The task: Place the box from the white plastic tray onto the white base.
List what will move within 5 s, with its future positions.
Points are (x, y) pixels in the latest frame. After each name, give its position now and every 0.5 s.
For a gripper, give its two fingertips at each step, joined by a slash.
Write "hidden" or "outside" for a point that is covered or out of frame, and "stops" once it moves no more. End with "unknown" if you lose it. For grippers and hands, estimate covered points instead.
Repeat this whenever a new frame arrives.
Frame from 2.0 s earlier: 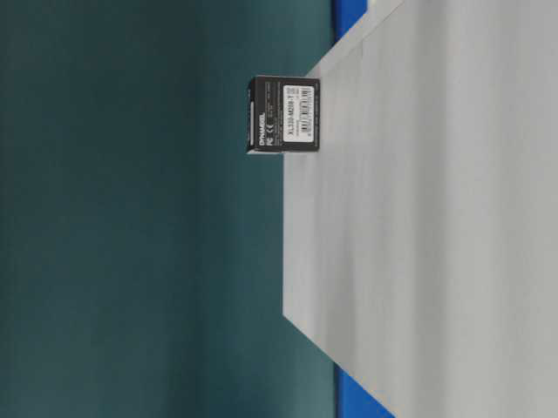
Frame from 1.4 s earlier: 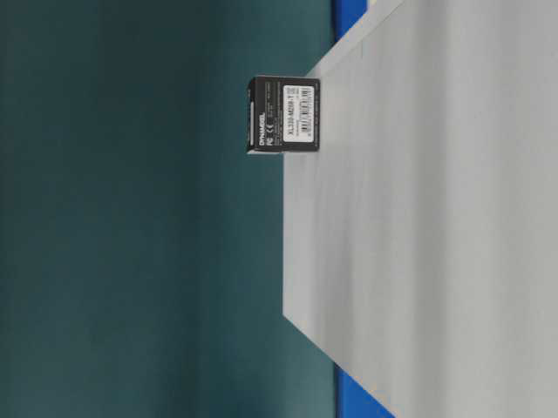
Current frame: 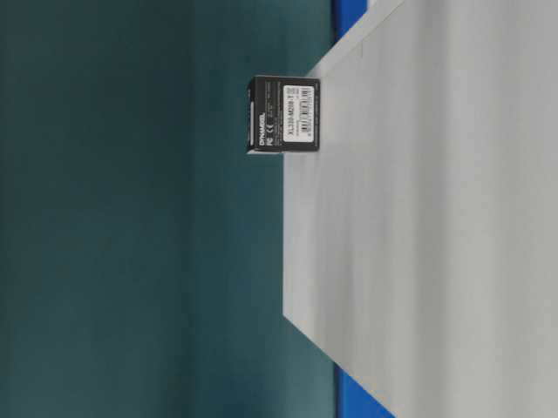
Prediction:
black Dynamixel box: hidden hidden hidden hidden hidden hidden hidden hidden hidden (147, 50) (238, 88)
black robot gripper: outside outside outside outside outside outside outside outside outside (154, 30)/(146, 57) (249, 73)/(234, 94)

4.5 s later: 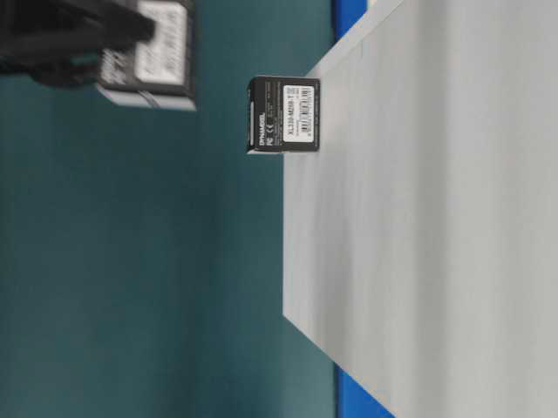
black Dynamixel box: (147, 50) (242, 89) (291, 94) (306, 92) (313, 92) (314, 94) (315, 93) (314, 91) stops
black robot gripper: (154, 30)/(146, 57) (253, 74)/(237, 94) (305, 81)/(285, 99) (320, 78)/(299, 98) (328, 78)/(306, 98) (331, 81)/(309, 99) (319, 81)/(298, 98) (296, 80)/(279, 95) (243, 80)/(230, 92) (90, 66)/(81, 72) (36, 9)/(26, 16)

